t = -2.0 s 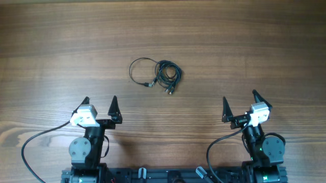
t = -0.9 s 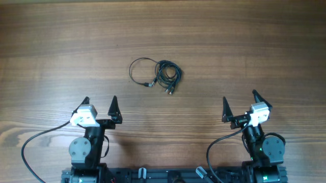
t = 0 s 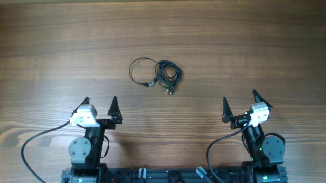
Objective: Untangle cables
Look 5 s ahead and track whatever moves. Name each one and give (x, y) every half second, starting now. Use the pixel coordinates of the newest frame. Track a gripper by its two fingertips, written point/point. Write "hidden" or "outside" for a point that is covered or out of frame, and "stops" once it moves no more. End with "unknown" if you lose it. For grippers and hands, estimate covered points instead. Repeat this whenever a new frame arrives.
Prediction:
thick black cable: (169, 74) (169, 74) (169, 74) (169, 74) (169, 74) (170, 75) (186, 86) (184, 92) (191, 86) (189, 90) (198, 94)
thin black cable: (168, 76) (168, 76) (168, 76) (168, 76) (168, 76) (169, 77) (186, 86) (188, 87) (197, 82) (192, 87) (200, 91)
thin black USB cable: (154, 73) (154, 73) (154, 73) (154, 73) (154, 73) (156, 74) (174, 84) (176, 88) (188, 77) (184, 82) (190, 85)
robot's left gripper: (89, 97)/(115, 97) (86, 96)/(112, 94) (86, 90)/(112, 82) (97, 80)/(120, 72) (146, 55)/(164, 57) (162, 70)/(165, 71) (185, 80)/(185, 80) (169, 80)/(169, 80) (139, 69)/(143, 68) (164, 83)/(178, 85) (176, 81)/(191, 82)
robot's right gripper: (224, 97)/(252, 91) (223, 99)/(250, 93) (222, 90)/(248, 86) (214, 85)/(238, 82) (215, 81)/(237, 79) (215, 79)/(236, 76) (197, 83)/(207, 82) (204, 84)/(204, 84) (194, 78)/(195, 77) (187, 84)/(187, 83) (215, 90)/(238, 98)

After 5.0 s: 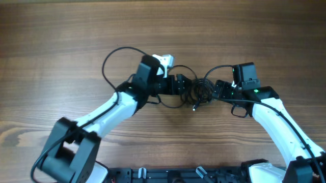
thick black cable: (198, 94) (200, 93) (202, 93) (202, 94) (199, 93) (186, 85) (181, 86) (177, 81) (155, 83) (170, 92) (179, 89)
thin black cable: (200, 91) (202, 93) (203, 93) (203, 94) (200, 92) (189, 83) (183, 84) (176, 77) (162, 78) (180, 91) (185, 86)
thin black USB cable: (190, 85) (191, 86) (192, 87) (192, 87) (190, 86) (180, 85) (174, 88) (167, 80) (155, 79) (173, 90) (168, 87)
robot's left gripper: (176, 81)/(191, 82) (189, 81)/(206, 84) (188, 76)/(202, 90) (193, 86)/(193, 86) (179, 90)/(184, 91) (163, 74)/(166, 74) (180, 79)/(190, 84) (171, 80)/(171, 80) (142, 68)/(142, 68) (182, 88)/(182, 88) (181, 87)/(181, 87)
robot's right gripper: (215, 90)/(238, 98) (215, 82)/(238, 90) (215, 80)/(236, 90) (215, 82)/(233, 90) (212, 93)/(213, 93) (203, 74)/(203, 74) (195, 80)/(195, 79) (209, 80)/(210, 80) (227, 79)/(228, 79) (189, 82)/(196, 80) (200, 81)/(200, 81)

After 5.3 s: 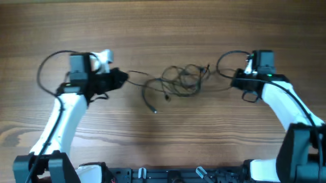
thick black cable: (181, 85) (214, 53) (222, 84) (228, 86) (237, 82) (243, 81) (251, 81) (260, 81) (266, 80) stops
thin black cable: (184, 79) (174, 60) (159, 89) (161, 90) (161, 90) (161, 90) (161, 91) (161, 92) (161, 92) (162, 93) (224, 71)
thin black USB cable: (160, 82) (140, 68) (131, 96) (142, 101) (144, 102) (144, 102) (144, 101) (144, 101) (144, 101) (144, 101) (140, 93)
robot's left gripper: (130, 77)/(130, 77) (88, 75)/(88, 75) (91, 75)/(91, 75) (117, 88)/(117, 88) (117, 89)/(117, 89) (117, 90)/(117, 90) (116, 91)/(116, 91) (116, 91)/(116, 91) (120, 88)/(120, 88) (120, 88)/(120, 88) (89, 91)/(89, 91)
robot's right gripper: (237, 81)/(237, 81) (282, 26)/(282, 26) (293, 48)/(293, 48) (239, 56)/(250, 62) (184, 69)/(192, 77) (190, 73)/(190, 73) (294, 50)/(297, 55) (258, 79)/(270, 93) (175, 83)/(187, 76) (182, 77)/(182, 77) (288, 39)/(288, 40)

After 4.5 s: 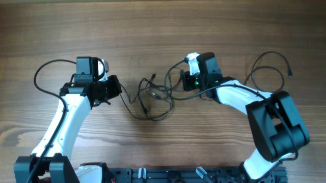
thin black cable: (162, 93) (224, 71) (245, 71) (262, 71) (258, 78) (261, 78) stops
thin black USB cable: (144, 101) (140, 93) (125, 101) (121, 109) (161, 119) (174, 91) (171, 87) (171, 86) (175, 81) (206, 57) (225, 46)
robot's left gripper: (120, 88)/(120, 88) (89, 91)/(89, 91) (65, 101)/(65, 101) (74, 79)/(74, 79) (150, 80)/(150, 80) (165, 54)/(165, 54) (167, 51)/(167, 51) (166, 49)/(166, 49) (156, 47)/(158, 49) (121, 67)/(133, 64) (109, 74)/(123, 69)
robot's right gripper: (182, 77)/(182, 77) (288, 39)/(288, 40) (322, 59)/(322, 59) (322, 49)/(322, 49) (269, 53)/(284, 67) (193, 84)/(206, 77) (183, 84)/(194, 76) (173, 84)/(179, 73) (183, 69)/(183, 69) (243, 13)/(243, 13) (320, 15)/outside

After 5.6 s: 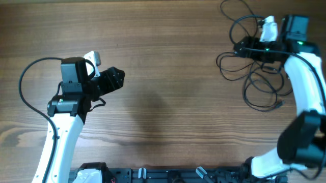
thick black cable: (266, 80) (266, 80) (266, 80) (274, 83) (278, 84) stops
thin black cable: (262, 77) (262, 77) (262, 77) (273, 84) (280, 89) (283, 91) stops
thin black USB cable: (243, 36) (243, 35) (243, 34) (248, 36) (250, 38) stops
robot's left gripper: (109, 79)/(124, 73) (109, 80)/(124, 74) (109, 81)/(124, 75) (109, 81)/(124, 75) (106, 66)/(123, 61) (96, 98)/(120, 90) (96, 108)/(121, 103) (90, 111)/(116, 110) (93, 127)/(119, 124) stops
robot's right gripper: (234, 48)/(249, 51) (218, 54)/(223, 56) (217, 62)/(221, 64) (258, 72)/(264, 75) (237, 38)/(251, 41) (216, 62)/(240, 62) (223, 78)/(250, 78) (228, 94)/(254, 94) (225, 95)/(251, 96) (239, 92)/(269, 91) (244, 88)/(274, 87)

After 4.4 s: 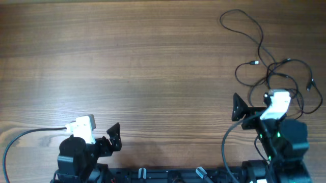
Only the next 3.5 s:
robot's left gripper: (93, 127)/(119, 124) (93, 127)/(119, 124) (93, 127)/(119, 124) (93, 127)/(119, 124) (93, 127)/(119, 124) (85, 94)/(111, 94) (92, 96)/(118, 98) (92, 96)/(118, 98)
robot's right gripper: (236, 94)/(265, 93) (244, 89)/(273, 88) (236, 93)/(264, 92) stops

